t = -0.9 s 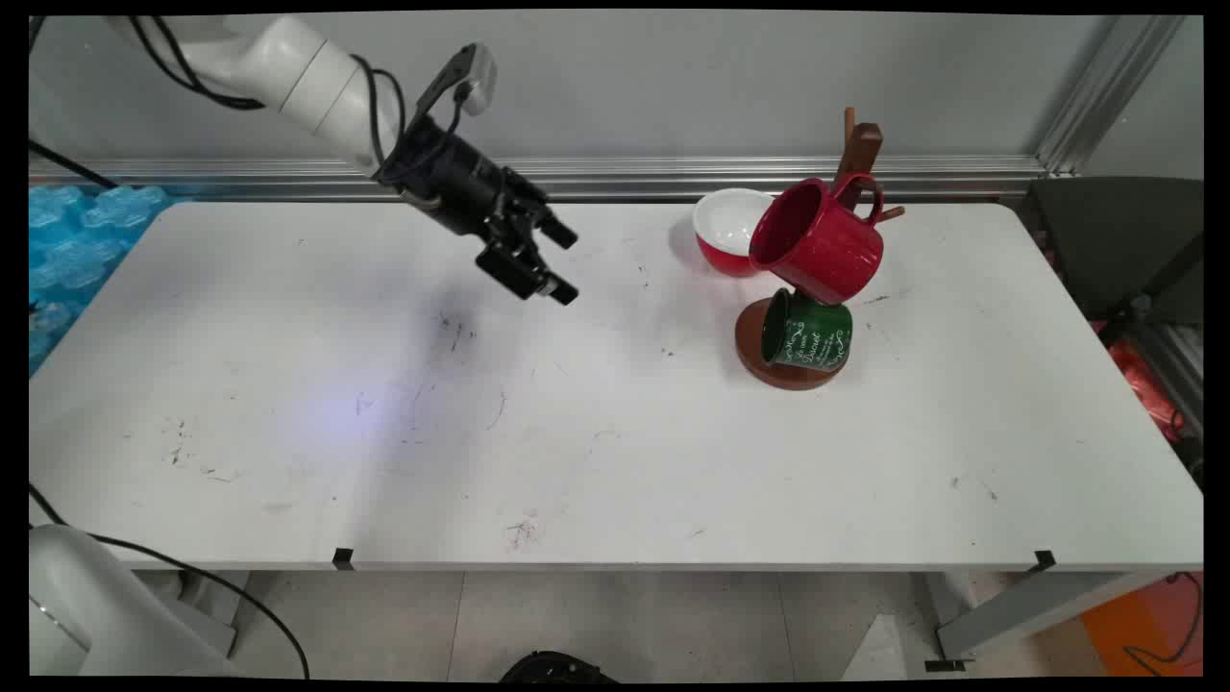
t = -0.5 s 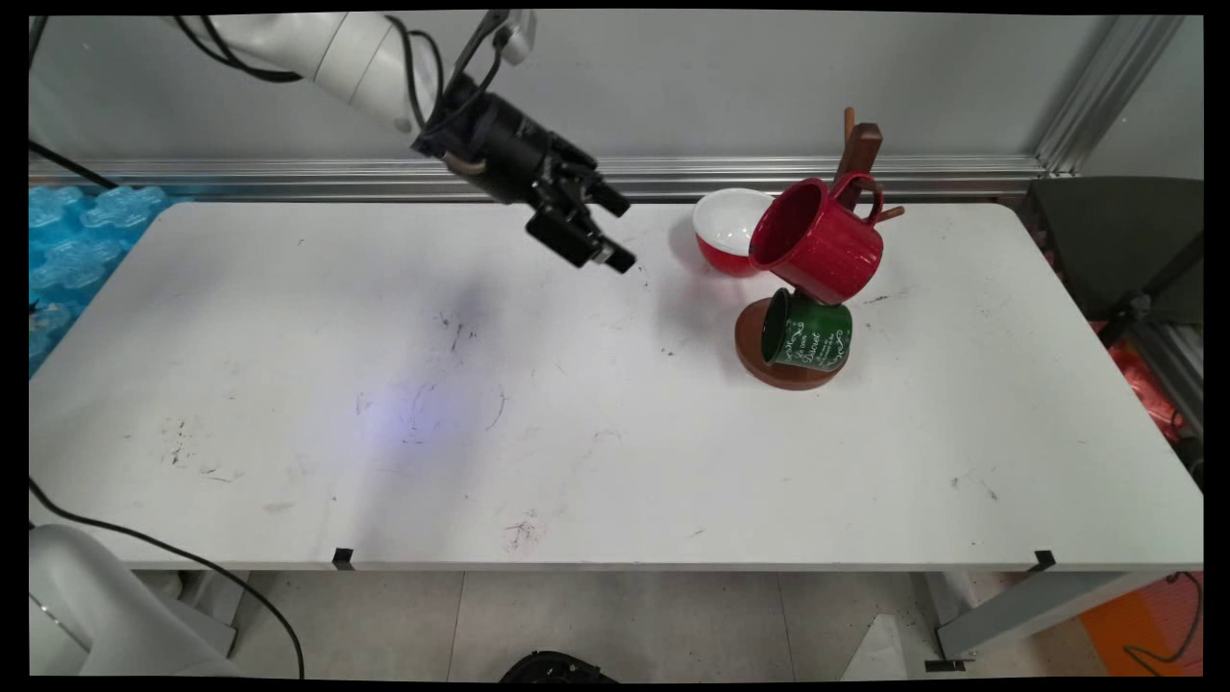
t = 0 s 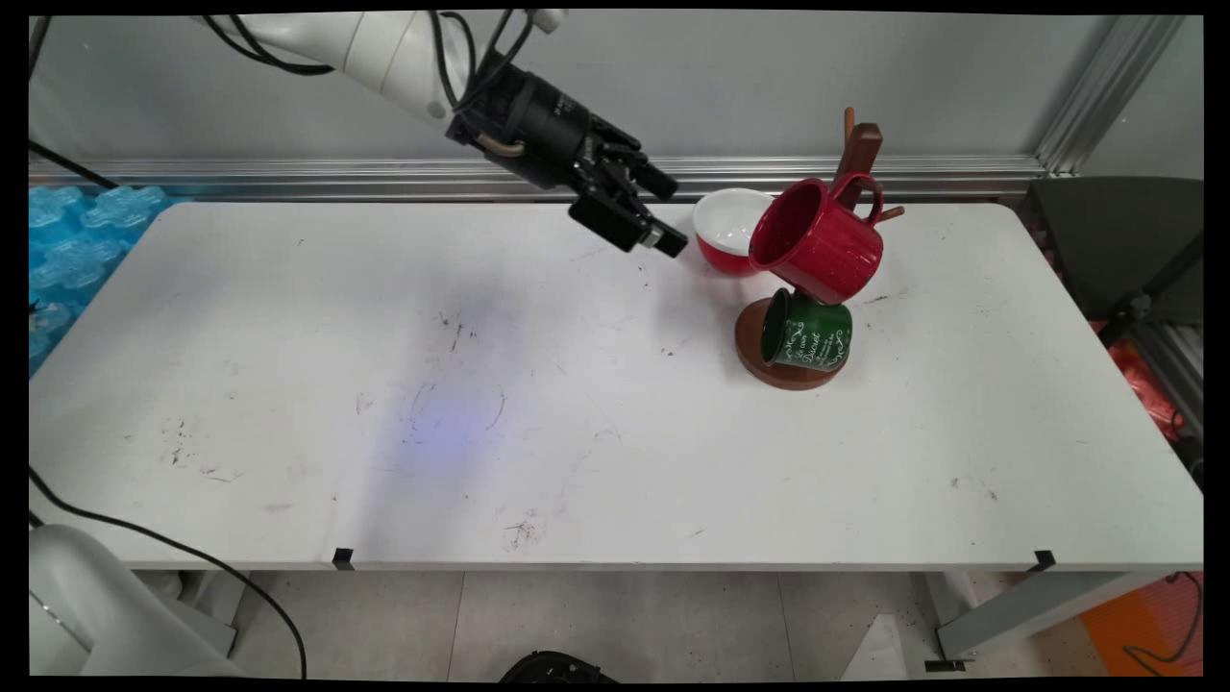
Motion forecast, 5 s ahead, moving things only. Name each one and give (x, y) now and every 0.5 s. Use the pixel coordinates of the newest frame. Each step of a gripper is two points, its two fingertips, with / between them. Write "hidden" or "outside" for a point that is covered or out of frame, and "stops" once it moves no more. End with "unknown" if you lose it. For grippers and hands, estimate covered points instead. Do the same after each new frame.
robot gripper: (682, 246)/(673, 190) (742, 250)/(728, 190) (792, 258)/(775, 196) (808, 268)/(792, 206) (817, 273)/(801, 215) (826, 278)/(809, 222) (830, 274)/(821, 248) (833, 278)/(827, 261) (840, 283)/(834, 268) stops

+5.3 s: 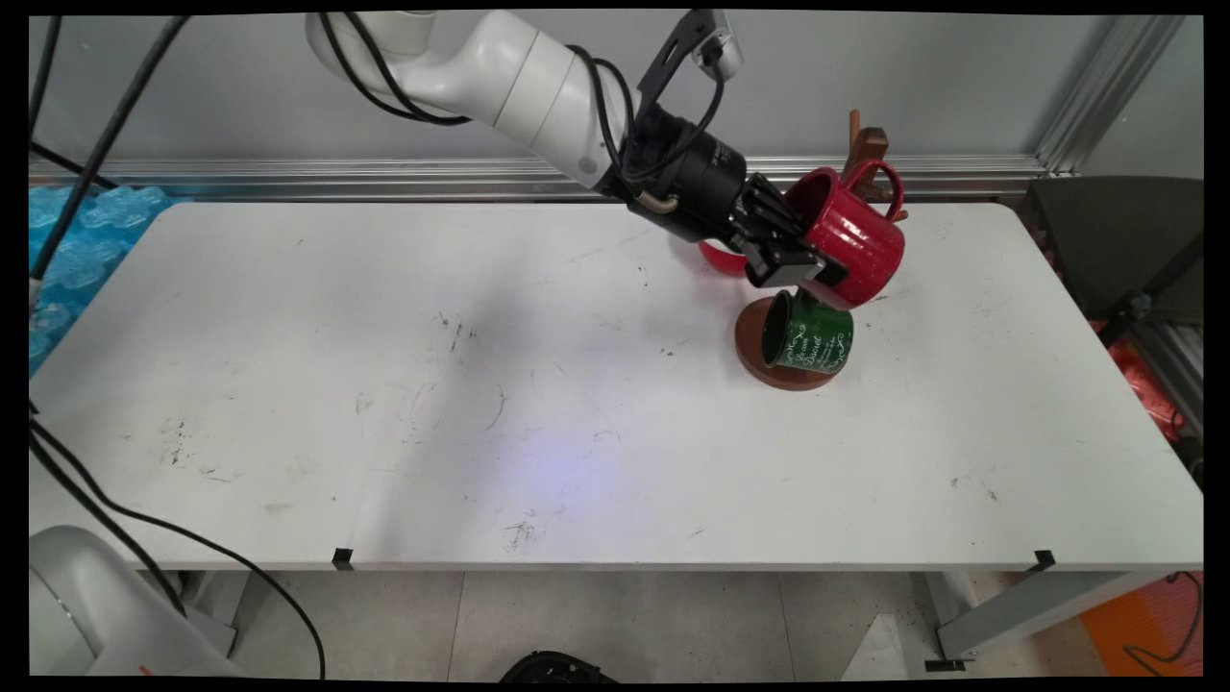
red mug: (844, 235) (821, 247) (767, 254) (704, 260) (625, 266) (575, 261) (547, 264) (537, 271) (533, 278) stops
robot gripper: (844, 275)/(840, 259) (818, 291)/(814, 276) (759, 298)/(756, 282) (690, 302)/(689, 287) (610, 306)/(612, 293) (560, 298)/(564, 285) (529, 300)/(533, 287) (519, 307)/(523, 294) (516, 312)/(520, 301) (516, 319)/(520, 306) (515, 332)/(524, 298)

